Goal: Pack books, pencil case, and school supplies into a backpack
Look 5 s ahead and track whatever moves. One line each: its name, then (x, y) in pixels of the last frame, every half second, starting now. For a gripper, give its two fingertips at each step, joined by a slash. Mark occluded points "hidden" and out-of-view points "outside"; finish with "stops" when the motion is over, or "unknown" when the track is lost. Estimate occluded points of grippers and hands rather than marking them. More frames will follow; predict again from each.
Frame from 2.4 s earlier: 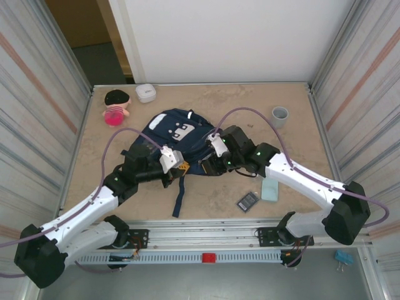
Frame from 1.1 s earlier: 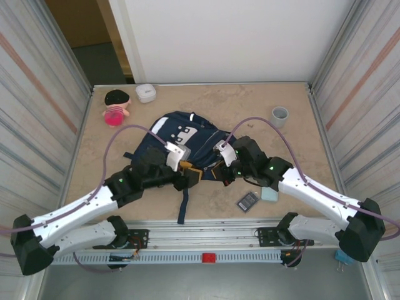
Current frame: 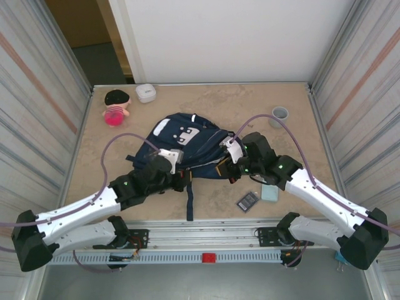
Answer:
navy blue backpack: (186, 148) (188, 148) (194, 148) (196, 148) (195, 149) (193, 149) (189, 150) (188, 150) (187, 150) (183, 153) (180, 156)
robot's left gripper: (189, 172)/(190, 172) (185, 171)/(197, 180) (172, 156)/(180, 173) (181, 161)/(188, 178) (185, 168)/(187, 172) (185, 170)/(187, 174) (186, 169)/(187, 172) (188, 168)/(190, 171) (184, 165)/(186, 168) (176, 160)/(182, 176) (203, 168)/(203, 168)
robot's right gripper: (217, 167)/(217, 167) (219, 168)/(219, 168) (220, 167)/(220, 167) (226, 160)/(226, 159) (227, 165)/(231, 160) (211, 173)/(218, 169) (192, 169)/(202, 168) (199, 164)/(205, 164) (215, 158)/(216, 158) (218, 164)/(219, 164) (216, 169)/(216, 169)

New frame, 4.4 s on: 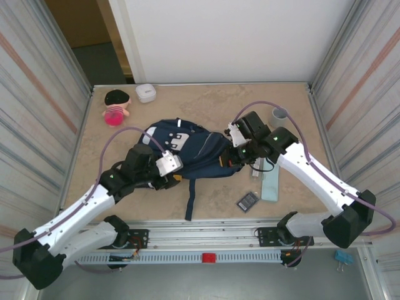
navy blue backpack: (184, 152) (181, 156) (177, 158) (173, 160) (173, 160) (173, 160) (176, 161) (179, 161) stops
robot's left gripper: (174, 161)/(180, 175) (202, 165)/(203, 171) (188, 175)/(188, 175) (183, 181)/(183, 181) (182, 181)/(182, 181) (181, 181)/(181, 185) (173, 155)/(184, 176) (186, 159)/(191, 167) (185, 155)/(186, 157) stops
robot's right gripper: (221, 162)/(222, 162) (213, 170)/(213, 170) (233, 158)/(233, 158) (210, 169)/(220, 172) (215, 175)/(223, 161) (209, 166)/(209, 165) (206, 161)/(206, 160) (206, 159)/(206, 158) (219, 175)/(226, 163) (200, 175)/(206, 170) (205, 171)/(205, 171)

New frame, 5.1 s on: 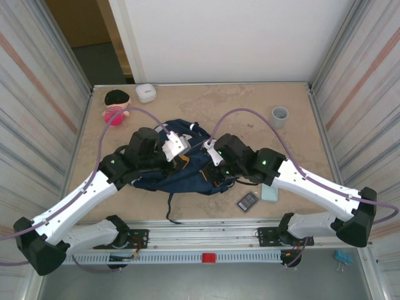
navy blue backpack: (180, 161) (179, 160) (178, 159) (177, 159) (177, 160) (177, 165) (174, 166) (172, 169) (170, 174) (167, 175) (173, 173)
robot's left gripper: (186, 155)/(187, 157) (186, 156)/(187, 158) (191, 163)/(194, 180) (200, 166)/(203, 181) (192, 178)/(192, 178) (180, 166)/(185, 185) (198, 170)/(202, 180) (192, 180)/(192, 181) (182, 184)/(182, 185) (180, 188)/(180, 189) (178, 187)/(178, 188)
robot's right gripper: (204, 172)/(205, 172) (203, 176)/(204, 176) (208, 178)/(208, 178) (207, 178)/(207, 178) (222, 170)/(222, 170) (217, 173)/(217, 173) (212, 175)/(212, 175) (225, 164)/(226, 164) (215, 167)/(219, 165) (207, 180)/(214, 162) (200, 165)/(200, 165)

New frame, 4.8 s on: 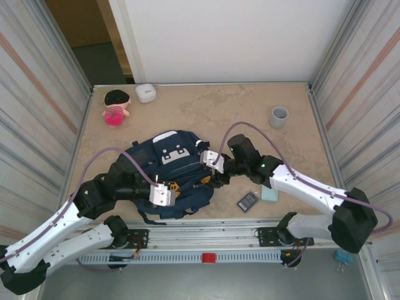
navy blue backpack: (166, 175) (184, 169) (194, 166) (196, 164) (197, 164) (198, 164) (199, 163) (198, 163) (193, 167) (188, 171) (186, 172)
robot's left gripper: (179, 189)/(179, 190) (177, 173)/(178, 183) (190, 169)/(190, 188) (194, 176)/(194, 176) (198, 179)/(198, 179) (200, 179)/(200, 179) (201, 177)/(201, 178) (194, 170)/(194, 170) (191, 172)/(191, 172) (183, 160)/(186, 177) (200, 175)/(202, 196)
robot's right gripper: (201, 179)/(203, 165) (213, 163)/(213, 162) (216, 167)/(217, 166) (222, 169)/(226, 156) (212, 188)/(221, 183) (212, 182)/(216, 180) (210, 183)/(213, 181) (233, 171)/(233, 171) (242, 162)/(242, 162) (236, 149)/(246, 149) (236, 160)/(245, 154)

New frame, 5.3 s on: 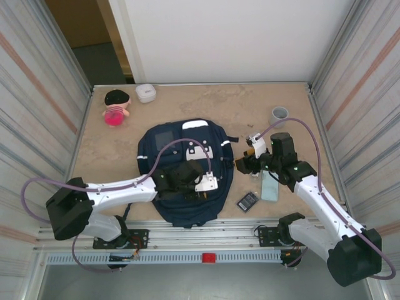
robot's left gripper: (201, 175)/(204, 190) (188, 177)/(188, 178) (186, 182)/(186, 183) (186, 181)/(186, 182) (185, 174)/(185, 175) (185, 167)/(185, 168) (186, 171)/(186, 171) (186, 170)/(186, 171) (186, 170)/(186, 171) (185, 169)/(185, 169) (185, 167)/(185, 167)
robot's right gripper: (235, 160)/(244, 153) (226, 168)/(232, 157) (216, 166)/(217, 155) (218, 164)/(218, 163) (220, 160)/(220, 159) (222, 168)/(225, 161) (218, 156)/(223, 150) (220, 161)/(221, 157) (220, 161)/(221, 159) (221, 158)/(221, 158) (218, 160)/(219, 159)

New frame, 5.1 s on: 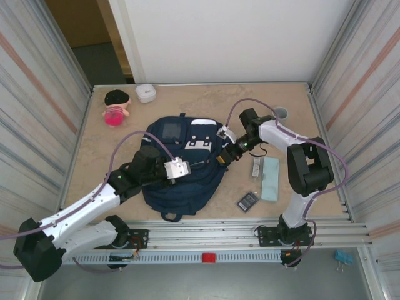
navy blue backpack: (184, 165) (184, 165) (184, 161) (185, 160) (185, 159) (184, 158) (182, 156) (183, 156) (184, 157) (191, 155) (199, 154)
robot's left gripper: (185, 166)/(185, 167) (184, 165)/(184, 165) (186, 156)/(186, 156) (191, 151)/(192, 152) (191, 156)/(191, 156) (190, 158)/(193, 164) (194, 165)/(204, 172) (194, 172)/(207, 174) (199, 169)/(209, 169) (202, 171)/(202, 171) (194, 173)/(194, 173)
robot's right gripper: (218, 160)/(219, 159) (218, 162)/(218, 162) (217, 159)/(217, 159) (207, 169)/(207, 169) (215, 154)/(221, 159) (206, 154)/(207, 155) (204, 148)/(205, 149) (206, 148)/(206, 149) (206, 150)/(206, 151) (211, 149)/(211, 150) (220, 143)/(224, 151)

